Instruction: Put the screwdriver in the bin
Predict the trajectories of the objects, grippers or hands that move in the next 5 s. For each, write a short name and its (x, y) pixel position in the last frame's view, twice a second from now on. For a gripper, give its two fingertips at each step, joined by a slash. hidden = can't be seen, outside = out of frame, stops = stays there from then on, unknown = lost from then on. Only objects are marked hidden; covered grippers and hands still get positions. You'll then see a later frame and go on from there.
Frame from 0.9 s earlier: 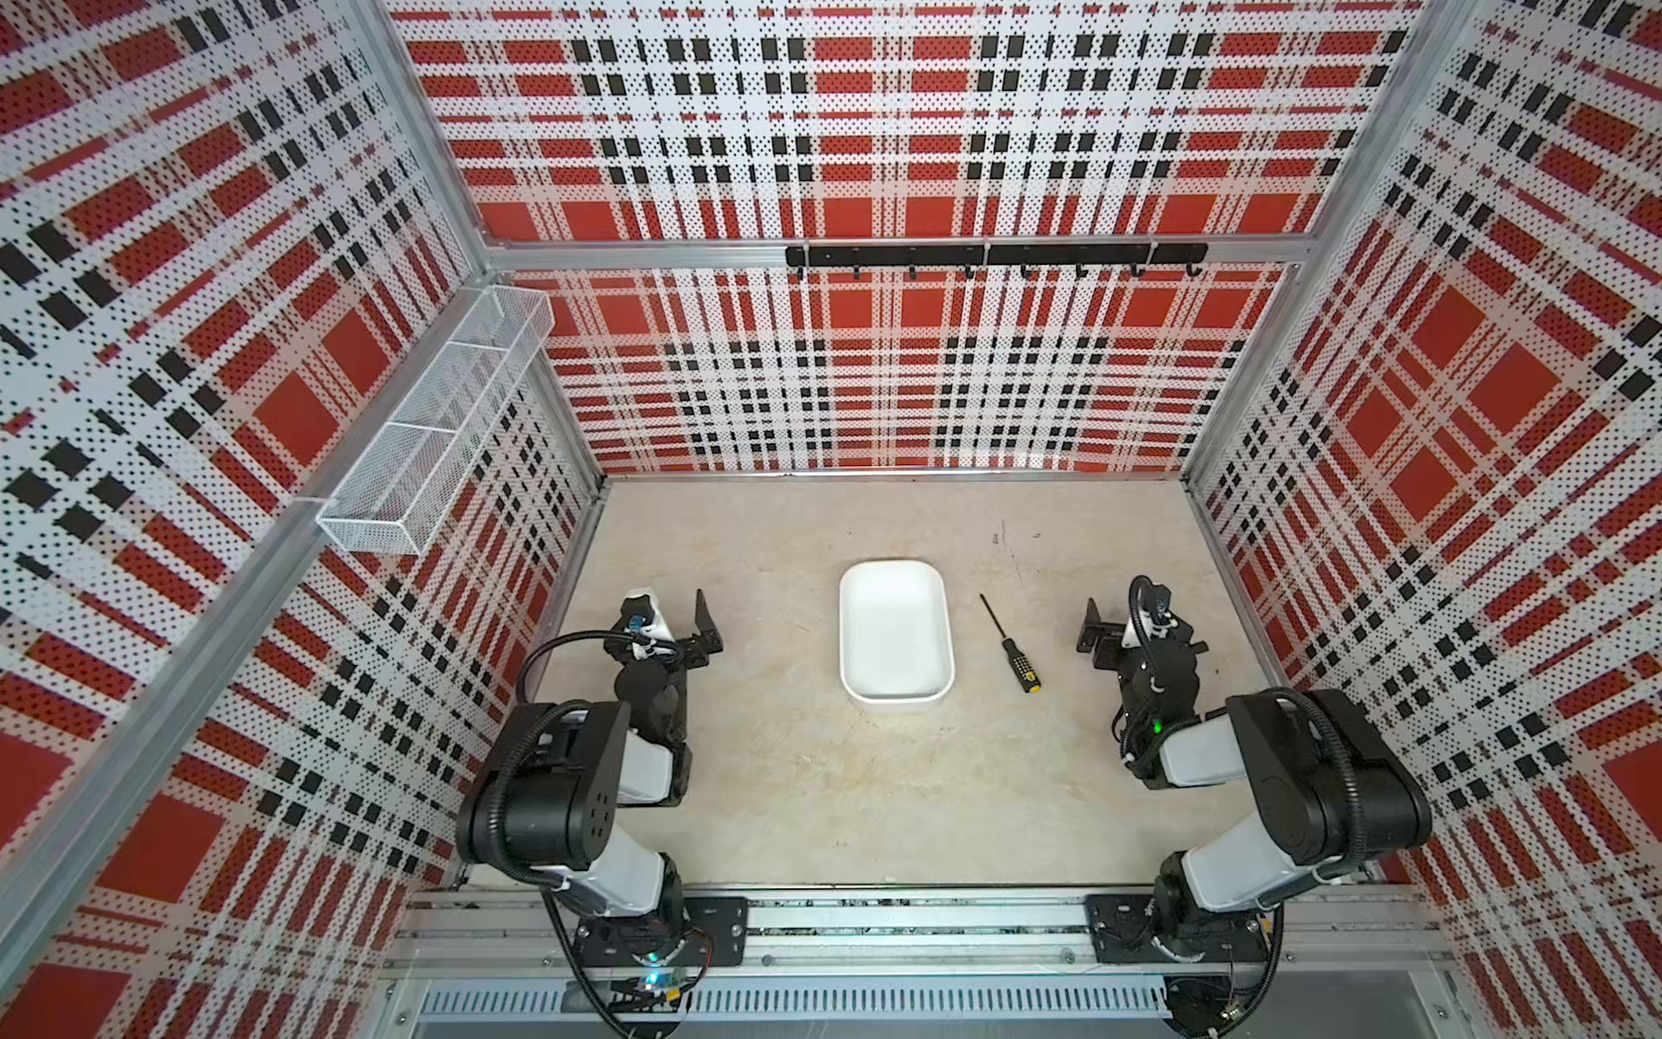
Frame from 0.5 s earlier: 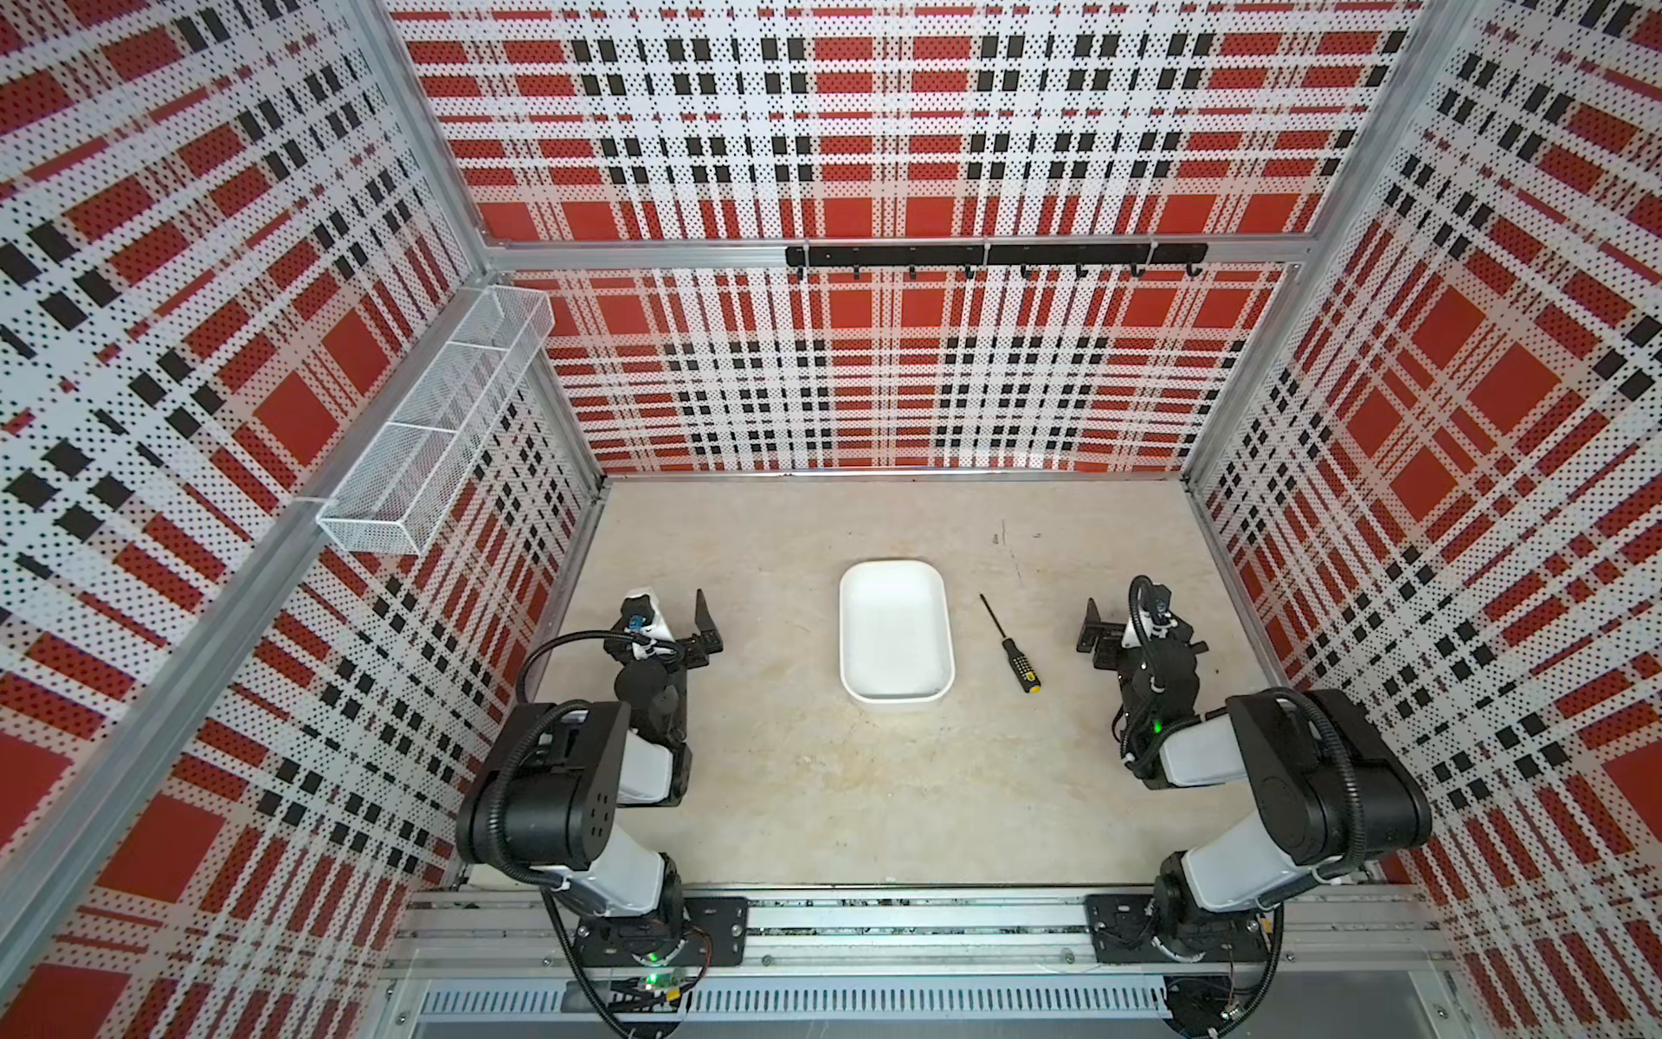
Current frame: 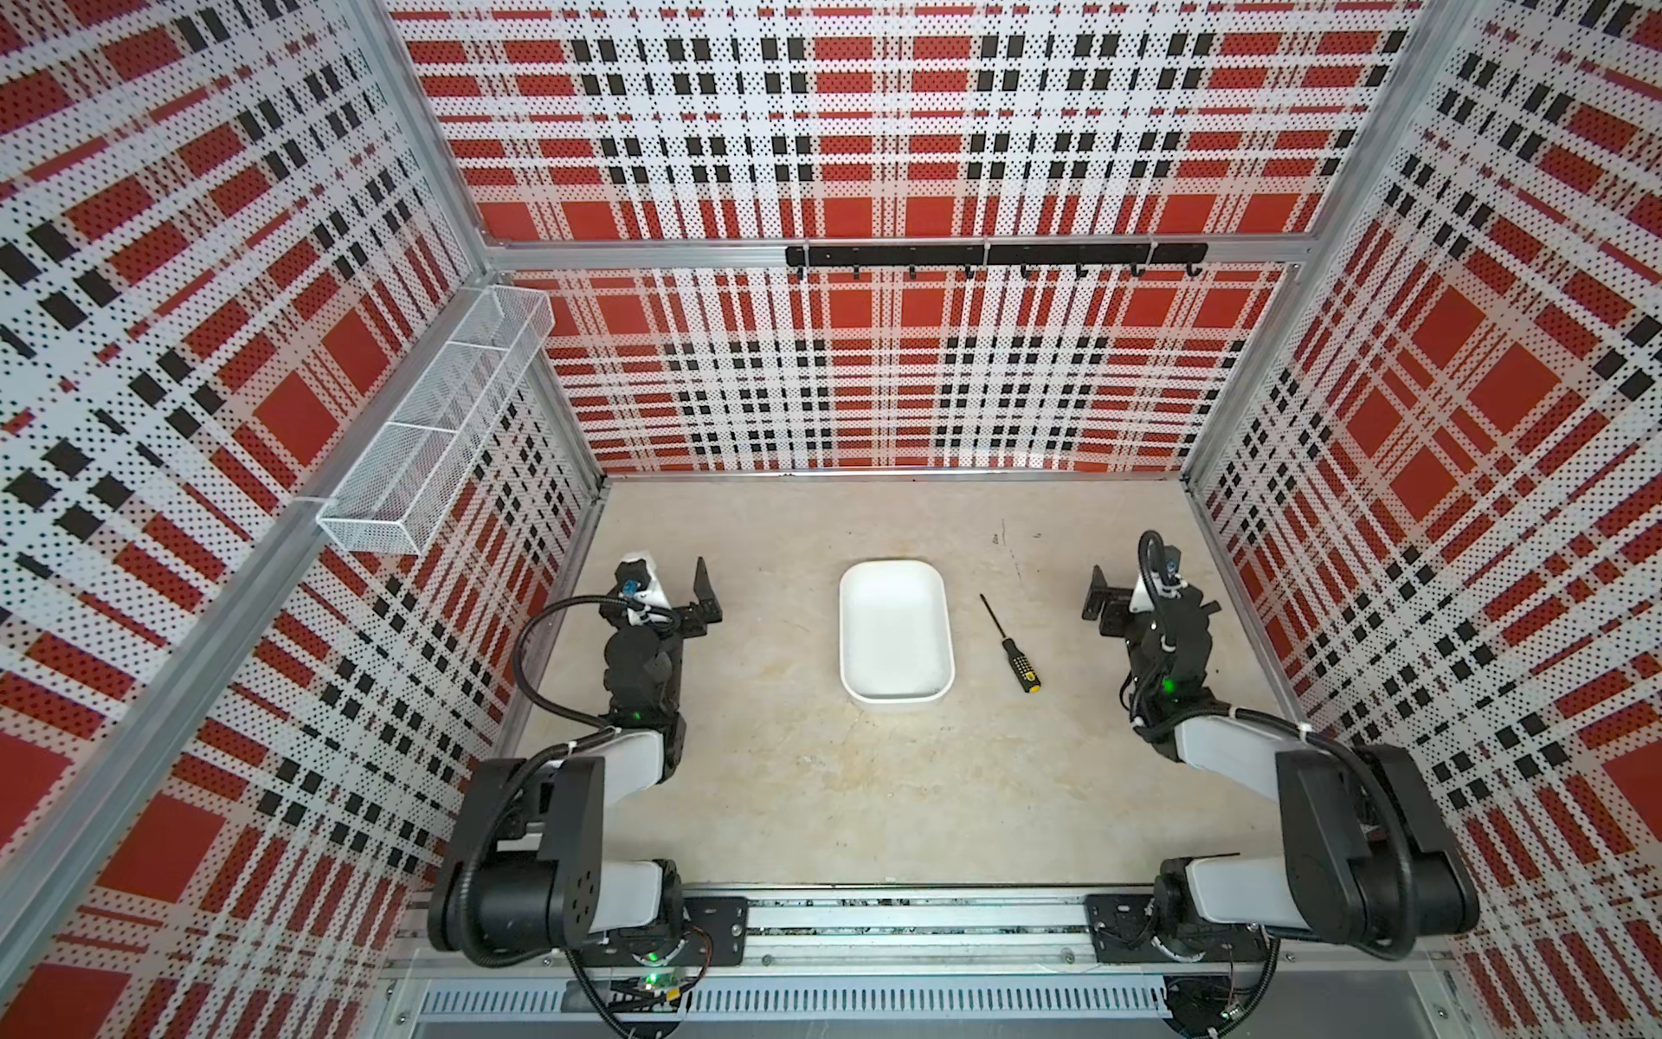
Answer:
black and yellow screwdriver: (1010, 644) (1010, 644) (1010, 644) (1010, 644) (1009, 645) (993, 632) (937, 577) (902, 595) (898, 626) (898, 639) (898, 644)
left gripper: (701, 553)/(647, 556) (761, 551)/(711, 558) (793, 571)/(755, 573) (815, 592)/(785, 583) stops
right gripper: (1096, 564)/(1150, 564) (1029, 596)/(1059, 580) (1004, 639)/(1024, 616) (1001, 666)/(1021, 643) (1006, 670)/(1025, 654) (991, 656)/(1007, 646) (931, 604)/(947, 596) (892, 620)/(910, 614) (888, 647)/(906, 644) (888, 660)/(906, 657) (886, 662)/(909, 660)

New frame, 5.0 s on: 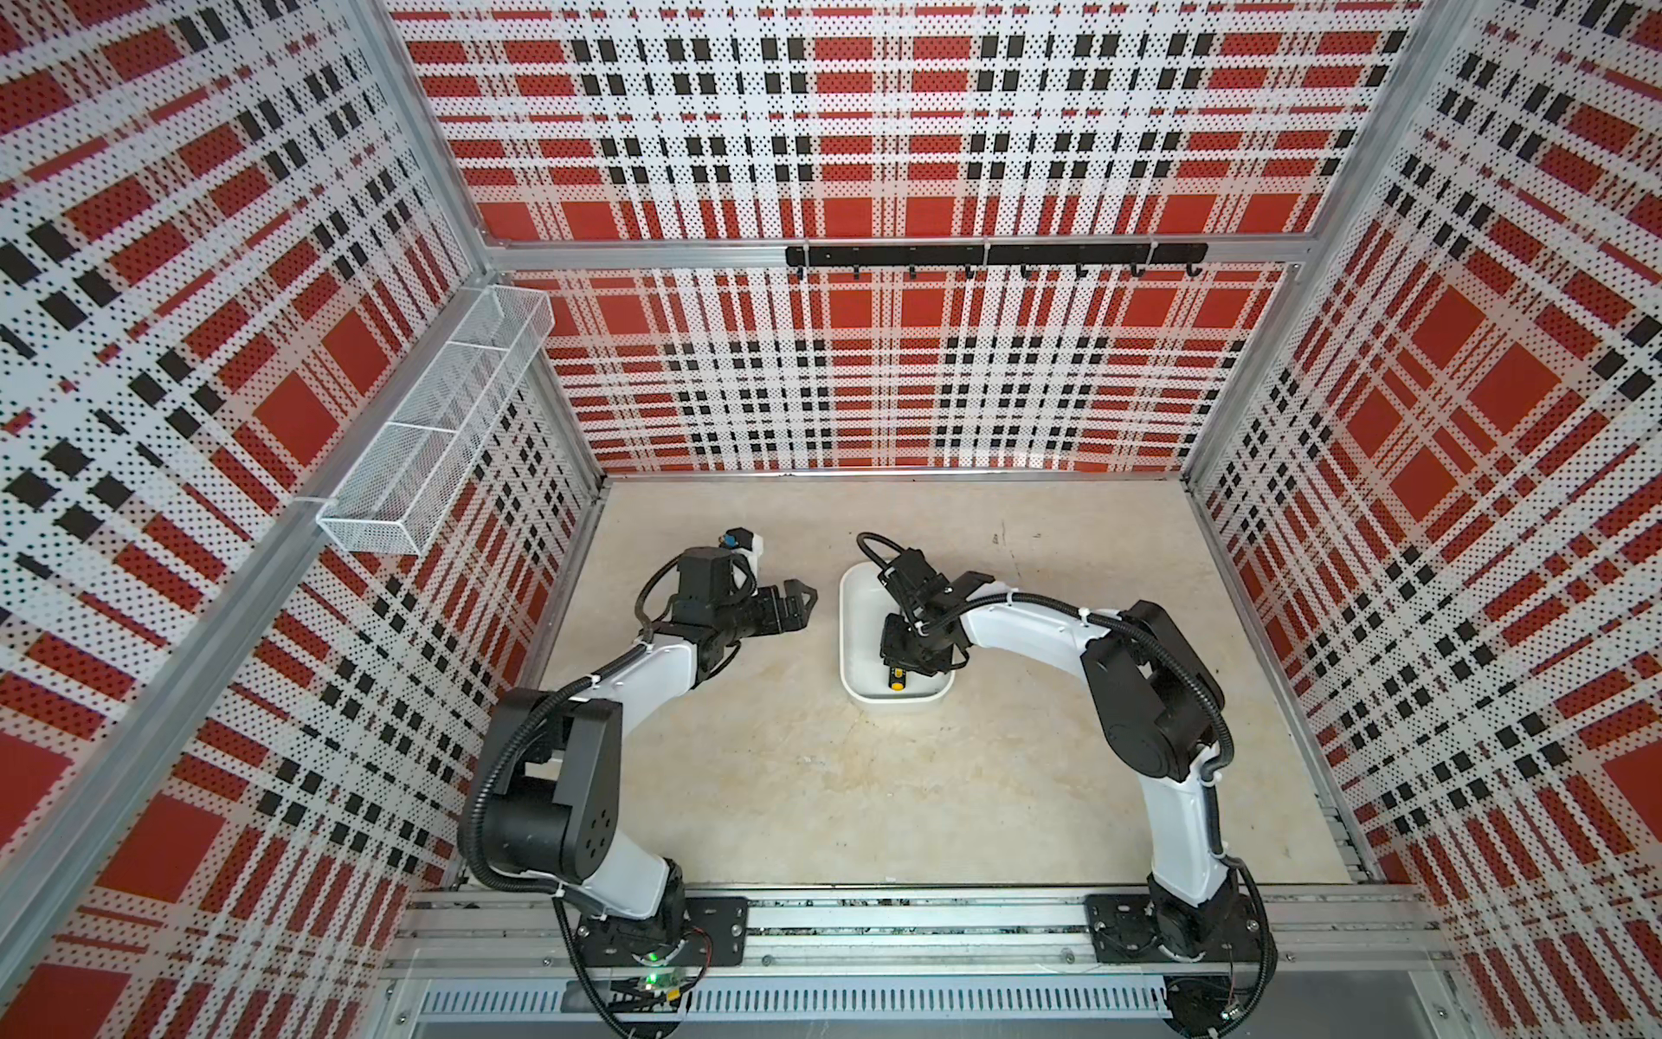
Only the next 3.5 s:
left gripper: (818, 595)/(795, 579) (812, 589)/(789, 575) (749, 570)/(723, 576) (702, 565)/(667, 588) (683, 591)/(626, 604) (683, 614)/(621, 622) (702, 606)/(647, 611) (697, 588)/(644, 591)
right gripper: (886, 662)/(909, 660) (888, 641)/(907, 619) (944, 625)/(955, 586) (1031, 629)/(1049, 581) (1069, 640)/(1156, 635) (1094, 612)/(1163, 617) (1093, 603)/(1149, 603) (1093, 593)/(1145, 595)

